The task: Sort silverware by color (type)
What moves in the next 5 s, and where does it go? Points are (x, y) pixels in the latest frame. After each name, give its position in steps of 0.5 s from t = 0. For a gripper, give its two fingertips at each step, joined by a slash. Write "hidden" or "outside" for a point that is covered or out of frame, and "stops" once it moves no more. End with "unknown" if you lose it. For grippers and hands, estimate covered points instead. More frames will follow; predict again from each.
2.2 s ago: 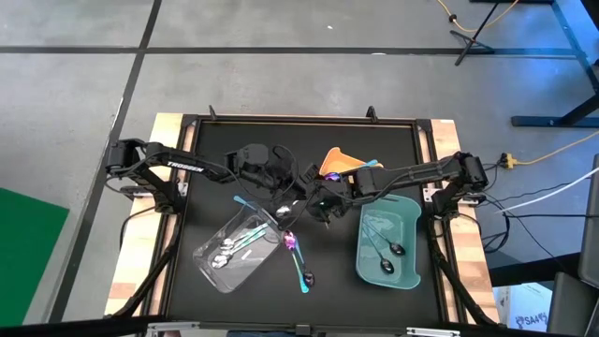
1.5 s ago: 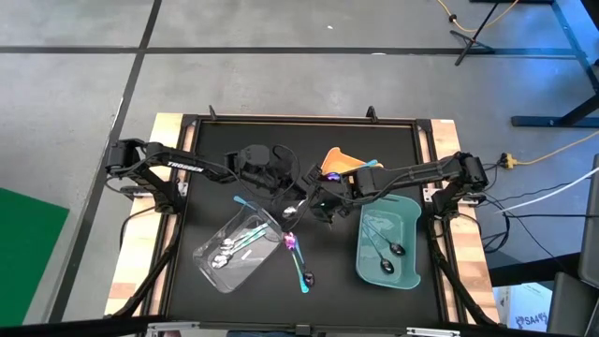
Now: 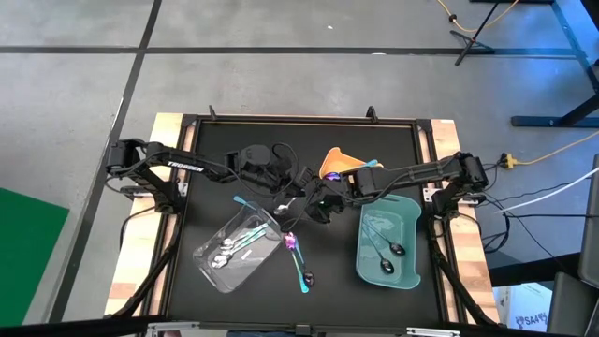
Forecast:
silver spoon with pale handle: (294, 199) (294, 199) (293, 199) (283, 208) (270, 220) (257, 232) (255, 243) (255, 253) (255, 259) stops
left gripper: (296, 198)/(299, 196) (296, 198)/(299, 196) (295, 198)/(298, 195) (284, 207)/(287, 204) (270, 219)/(273, 217) (256, 231)/(259, 229) (253, 241)/(257, 240) (254, 251)/(258, 250) (253, 256)/(260, 256) (250, 253)/(262, 254) (247, 237)/(259, 235)
right gripper: (304, 193)/(302, 190) (306, 196)/(301, 188) (316, 199)/(310, 188) (327, 199)/(322, 187) (337, 198)/(333, 186) (348, 198)/(344, 185) stops

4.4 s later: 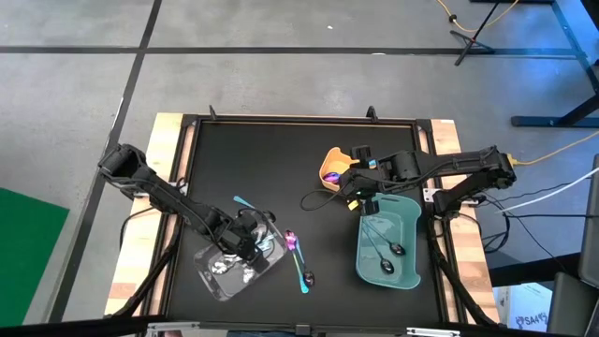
left gripper: (251, 256)/(262, 257) (248, 240)/(259, 239) (245, 224)/(257, 221) (241, 210)/(253, 204) (234, 203)/(247, 194) (239, 204)/(252, 194) (244, 206)/(256, 196) (247, 209)/(257, 200) stops

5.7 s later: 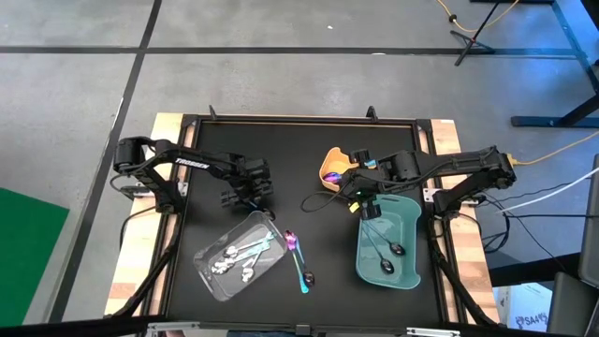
black spoon with blue handle: (255, 207) (253, 205) (253, 203) (261, 191) (285, 175) (302, 156) stops
left gripper: (250, 208)/(256, 202) (250, 204)/(254, 202) (251, 202)/(255, 200) (259, 191)/(263, 189) (284, 175)/(286, 172) (303, 158)/(303, 155) stops
right gripper: (350, 198)/(346, 185) (350, 198)/(346, 185) (350, 198)/(346, 185) (357, 197)/(352, 184) (380, 180)/(379, 166) (386, 165)/(389, 152) (363, 161)/(369, 148) (325, 163)/(330, 150) (308, 165)/(311, 151) (305, 163)/(308, 153) (305, 161)/(306, 156)

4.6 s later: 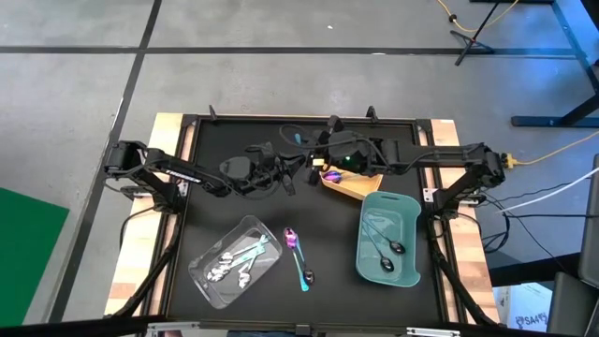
black spoon with blue handle: (305, 155) (305, 156) (305, 157) (314, 156) (361, 163) (379, 206) (384, 227) (383, 233) (381, 236) stops
right gripper: (305, 163)/(308, 154) (305, 160)/(306, 156) (305, 160)/(306, 157) (314, 158)/(315, 155) (360, 164)/(361, 161) (377, 205)/(379, 202) (382, 226)/(384, 224) (380, 232)/(383, 230) (378, 234)/(382, 231) (374, 236)/(383, 230) (374, 236)/(383, 230)

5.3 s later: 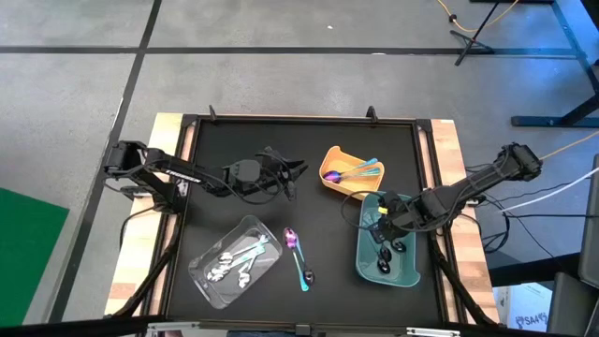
left gripper: (308, 167)/(303, 160) (308, 167)/(303, 160) (308, 167)/(303, 160) (308, 167)/(303, 160) (308, 168)/(304, 162) (309, 172)/(305, 166) (306, 172)/(303, 165) (294, 170)/(291, 164) (282, 169)/(279, 162) stops
right gripper: (373, 236)/(384, 229) (376, 231)/(387, 224) (375, 222)/(385, 213) (370, 221)/(376, 211) (356, 228)/(359, 216) (333, 245)/(335, 232) (311, 260)/(313, 248) (303, 260)/(307, 249) (295, 259)/(302, 249) (293, 261)/(302, 252) (293, 264)/(303, 255)

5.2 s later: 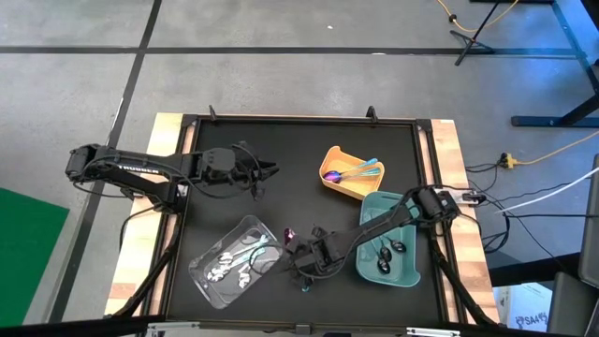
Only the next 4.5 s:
black spoon with blue handle: (302, 261) (301, 261) (299, 261) (299, 260) (302, 253) (311, 241) (320, 231) (355, 232) (391, 233) (398, 246)
right gripper: (293, 265)/(303, 256) (294, 263)/(302, 258) (295, 262)/(300, 259) (296, 261)/(300, 259) (300, 254)/(304, 252) (310, 242)/(313, 240) (318, 232)/(322, 230) (353, 233)/(357, 231) (389, 234)/(393, 232) (396, 246)/(400, 244)

